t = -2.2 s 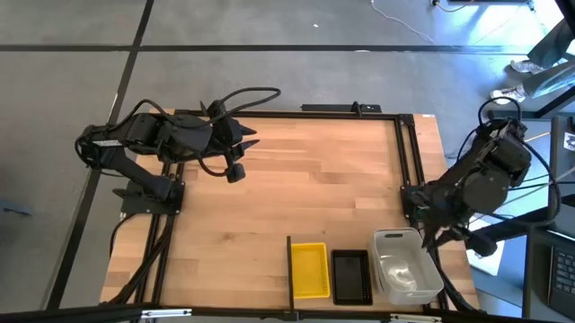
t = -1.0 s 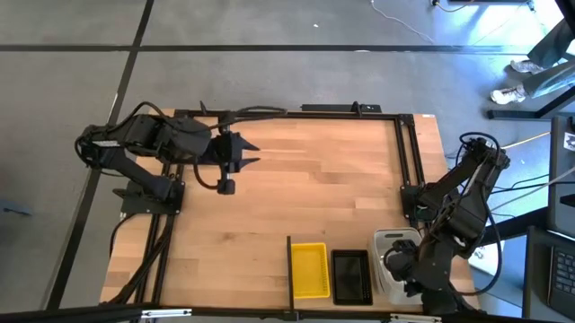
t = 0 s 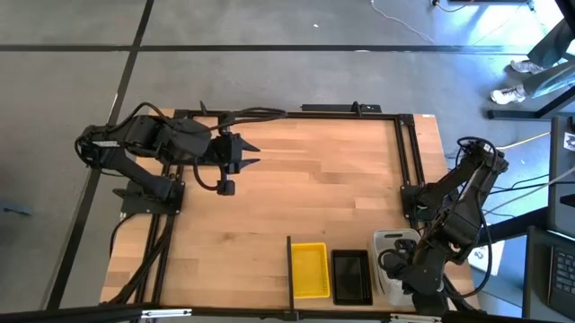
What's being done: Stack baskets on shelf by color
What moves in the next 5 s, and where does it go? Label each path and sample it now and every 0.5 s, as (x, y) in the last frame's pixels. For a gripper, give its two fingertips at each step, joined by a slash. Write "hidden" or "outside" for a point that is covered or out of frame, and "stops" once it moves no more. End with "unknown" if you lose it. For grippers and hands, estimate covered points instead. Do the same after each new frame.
white plastic basket: (406, 266) (406, 266) (406, 264) (405, 262) (404, 258) (401, 252) (399, 252) (399, 253) (398, 255) (398, 255) (401, 262)
robot's right gripper: (406, 294)/(405, 290) (404, 296)/(403, 292) (401, 295)/(401, 295) (407, 288)/(407, 288) (411, 280)/(411, 280) (400, 280)/(400, 280) (390, 282)/(390, 282) (401, 292)/(401, 286) (372, 241)/(373, 235) (391, 201)/(395, 197) (383, 222)/(386, 219)

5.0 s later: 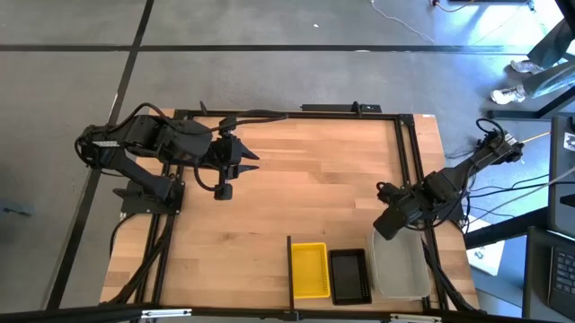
robot's left gripper: (259, 160)/(259, 167) (259, 160)/(259, 167) (270, 157)/(270, 164) (238, 166)/(238, 166) (194, 167)/(194, 167) (178, 171)/(178, 171) (179, 178)/(179, 178) (200, 188)/(200, 188) (215, 198)/(215, 198) (224, 204)/(224, 204) (224, 205)/(224, 205)
robot's right gripper: (383, 222)/(386, 219) (379, 224)/(381, 220) (378, 195)/(377, 194) (402, 169)/(402, 168) (420, 190)/(420, 190) (422, 202)/(422, 202) (427, 200)/(427, 200) (412, 207)/(412, 207) (388, 219)/(388, 219) (376, 222)/(376, 222) (374, 218)/(374, 218)

